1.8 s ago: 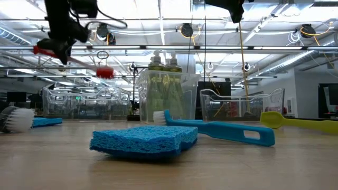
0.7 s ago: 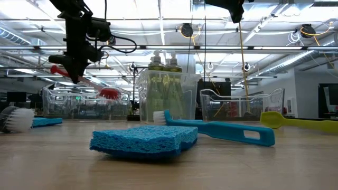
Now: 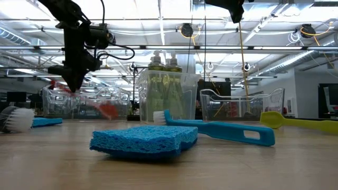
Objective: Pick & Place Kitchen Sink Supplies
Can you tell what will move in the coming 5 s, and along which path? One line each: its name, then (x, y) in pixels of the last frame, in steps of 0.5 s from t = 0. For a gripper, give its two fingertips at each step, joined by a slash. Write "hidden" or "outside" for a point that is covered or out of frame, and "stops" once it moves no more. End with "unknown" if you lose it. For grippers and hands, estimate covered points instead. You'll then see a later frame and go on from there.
gray dish brush with white bristles: (15, 120) (15, 120) (15, 120) (15, 120) (15, 120) (15, 120) (15, 120) (15, 120) (16, 119) (30, 86) (54, 43)
robot's left gripper: (79, 92)/(74, 94) (80, 83)/(74, 87) (80, 63)/(81, 65) (66, 53)/(75, 45) (33, 49)/(47, 42) outside outside outside outside outside (65, 47)/(65, 47)

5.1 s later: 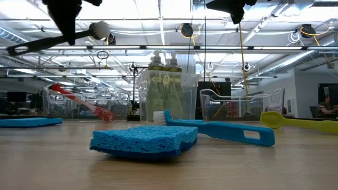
gray dish brush with white bristles: (59, 39) (88, 42) (89, 54) (84, 67) (79, 87) (79, 94) (81, 99) (82, 105) (84, 109) stops
robot's left gripper: (70, 45)/(70, 44) (90, 49)/(89, 49) (88, 60)/(87, 60) (82, 74)/(81, 74) (76, 91)/(75, 92) (77, 97)/(77, 98) (80, 99)/(78, 101) (80, 99)/(77, 101) (85, 82)/(83, 83) (102, 62)/(102, 62) (123, 40)/(125, 38)
robot's right gripper: outside/(207, 6) outside/(207, 6) outside/(207, 6) outside/(207, 6) outside/(207, 6) outside/(207, 7) outside/(208, 7) outside/(208, 7) outside/(208, 6) outside/(208, 7) (231, 17)/(229, 27)

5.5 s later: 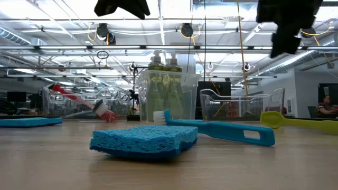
yellow-green dish brush: (302, 123) (302, 123) (302, 123) (302, 123) (302, 123) (302, 123) (297, 118) (280, 91) (246, 35) (233, 10) (235, 6)
robot's left gripper: (146, 18)/(149, 14) (150, 26)/(153, 22) (140, 56)/(144, 55) (127, 72)/(131, 71) (126, 70)/(128, 69) (126, 70)/(129, 69) (126, 70)/(129, 69) (146, 59)/(148, 56) (179, 32)/(182, 27) outside (209, 2)/outside
robot's right gripper: (273, 46)/(272, 57) (302, 69)/(304, 78) (296, 86)/(300, 95) (295, 99)/(300, 107) (293, 110)/(300, 116) (303, 124)/(310, 128) (311, 129)/(313, 130) (276, 102)/(277, 103) (231, 33)/(231, 34) (221, 8)/(221, 9) (221, 2)/(220, 3)

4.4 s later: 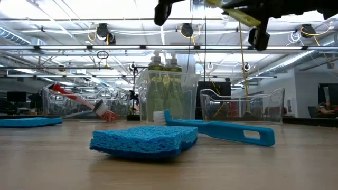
yellow-green dish brush: (232, 11) (235, 6) (234, 4) (233, 3) (232, 2) (230, 1) (226, 1) (222, 1) (221, 1) (217, 3) (215, 4)
robot's left gripper: outside outside (210, 1)/outside outside outside outside outside outside outside outside outside
robot's right gripper: (222, 11)/(221, 12) (221, 5)/(221, 6) (220, 2)/(220, 3) outside outside outside outside outside outside outside outside/(208, 7)

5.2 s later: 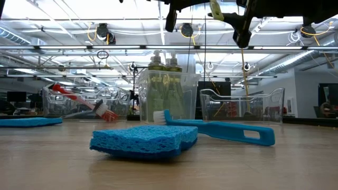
yellow-green dish brush: (214, 5) (213, 5) (176, 20) (138, 34) (105, 48) (92, 60) (81, 72) (80, 84) (82, 94) (84, 103) (84, 110)
robot's left gripper: outside outside (205, 9)/(205, 8) (155, 30)/(155, 29) (109, 48)/(109, 48) (95, 59)/(94, 59) (88, 75)/(87, 76) (87, 87)/(86, 88) (88, 97)/(88, 97) (88, 100)/(87, 101) (89, 98)/(86, 100)
robot's right gripper: outside/(208, 14) (221, 8)/(220, 26) (251, 25)/(250, 40) (265, 27)/(261, 40) (265, 26)/(261, 38) (265, 26)/(261, 38) (265, 25)/(260, 36) (264, 22)/(259, 34) (263, 20)/(258, 32) stops

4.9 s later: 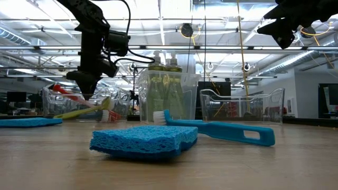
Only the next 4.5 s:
robot's left gripper: (89, 99)/(86, 101) (92, 84)/(89, 89) (101, 61)/(103, 63) (126, 27)/(131, 17) (130, 8)/outside (114, 6)/outside (99, 17)/(100, 4) (88, 33)/(89, 21) (84, 43)/(83, 32) (81, 44)/(79, 33)
robot's right gripper: (263, 19)/(258, 31) (263, 18)/(258, 31) (260, 9)/(255, 22) (259, 10)/(254, 24) outside/(247, 7) outside outside/(214, 1) (208, 11)/(208, 25) (197, 34)/(199, 48) (195, 72)/(200, 83)

